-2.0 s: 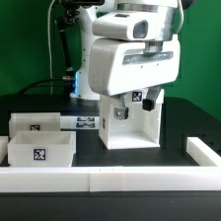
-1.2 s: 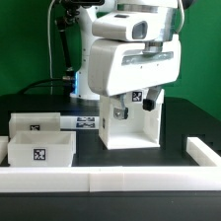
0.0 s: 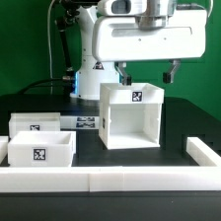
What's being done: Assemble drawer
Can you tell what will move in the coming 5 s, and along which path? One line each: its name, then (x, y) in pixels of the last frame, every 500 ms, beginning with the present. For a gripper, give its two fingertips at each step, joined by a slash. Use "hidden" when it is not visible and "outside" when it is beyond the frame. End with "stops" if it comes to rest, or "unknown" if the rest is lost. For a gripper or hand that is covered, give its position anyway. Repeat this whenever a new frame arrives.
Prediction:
white drawer housing: (131, 116) (131, 116) (131, 116) (131, 116) (131, 116) (129, 116) (128, 117) (132, 122) (137, 129) (143, 131) (158, 134)
gripper: (131, 87)/(165, 84) (133, 77)/(165, 76) (135, 81)/(166, 80) (140, 91)/(168, 89) (143, 95)/(162, 94) (152, 95)/(154, 95) (152, 95)/(154, 95) (157, 100)/(158, 99) (163, 104)/(165, 104) (173, 107)/(175, 107) (188, 110)/(190, 110)

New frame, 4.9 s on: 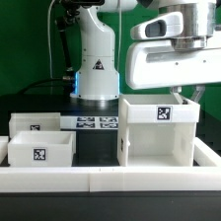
white drawer housing: (158, 135) (159, 134) (157, 133) (159, 132) (161, 131) (170, 133) (175, 135) (177, 135) stops
gripper: (187, 110)/(190, 110) (189, 110)/(191, 110) (190, 113)/(193, 112) (191, 111)/(193, 111) (187, 112)/(189, 112) (188, 116)/(190, 117) (192, 119)/(193, 120) (193, 121)/(195, 121) (193, 116)/(210, 121) (188, 93)/outside (180, 89)/(217, 90)

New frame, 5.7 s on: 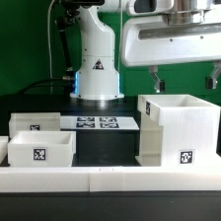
white drawer with knob: (42, 149) (42, 149) (42, 149) (42, 149) (42, 149) (42, 149) (42, 149) (42, 150) (46, 149) (50, 147) (57, 147)
gripper: (166, 90)/(206, 88) (102, 93)/(142, 90) (83, 103)/(122, 100) (55, 119)/(93, 117) (45, 136)/(82, 134) (46, 147)/(82, 145) (52, 154)/(87, 152) (63, 153)/(76, 153) (68, 153)/(71, 153) (75, 148)/(77, 148) (74, 148)/(76, 147)

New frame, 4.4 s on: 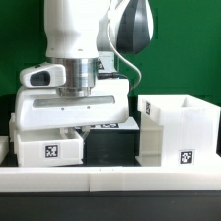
white drawer housing: (178, 135) (178, 135) (178, 135) (178, 135) (178, 135) (178, 135) (178, 135) (180, 135) (182, 136) (184, 136) (184, 136)
white drawer with knob: (49, 147) (56, 147) (66, 149) (82, 151) (100, 151) (114, 151) (122, 152) (129, 153) (137, 155) (140, 155) (140, 155)
gripper: (72, 149)/(74, 149) (74, 148)/(76, 147) (83, 148)/(85, 147) (83, 149)/(83, 148) (89, 149)/(89, 148) (101, 149)/(101, 149) (106, 151)/(106, 150) (117, 153)/(117, 152) (121, 153)/(121, 152) (125, 154)/(125, 153) (126, 154)/(125, 153)

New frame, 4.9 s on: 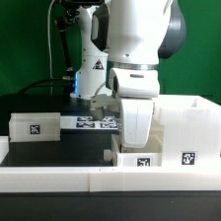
white drawer with knob: (140, 155) (139, 155) (138, 156) (138, 156) (138, 156) (138, 156) (138, 156) (146, 156) (156, 156) (166, 155) (173, 155)
gripper: (126, 154)/(126, 153) (124, 155)/(123, 152) (124, 145)/(120, 133) (95, 142)/(92, 128) (90, 152)/(87, 135) (96, 160)/(93, 142) (95, 162)/(92, 143) (120, 159)/(113, 141) (141, 158)/(134, 140) (144, 157)/(137, 139) (145, 159)/(137, 141)

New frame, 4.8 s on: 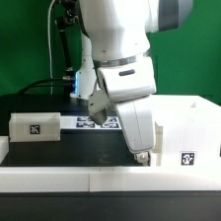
gripper: (143, 158)/(136, 140) (149, 159)/(140, 141) (114, 158)/(109, 140) (65, 128)/(69, 115) (54, 120)/(61, 108) (50, 120)/(65, 108) (35, 114)/(59, 105) (32, 114)/(62, 106) (36, 114)/(67, 109) (35, 126)/(64, 123) (38, 132)/(66, 128)

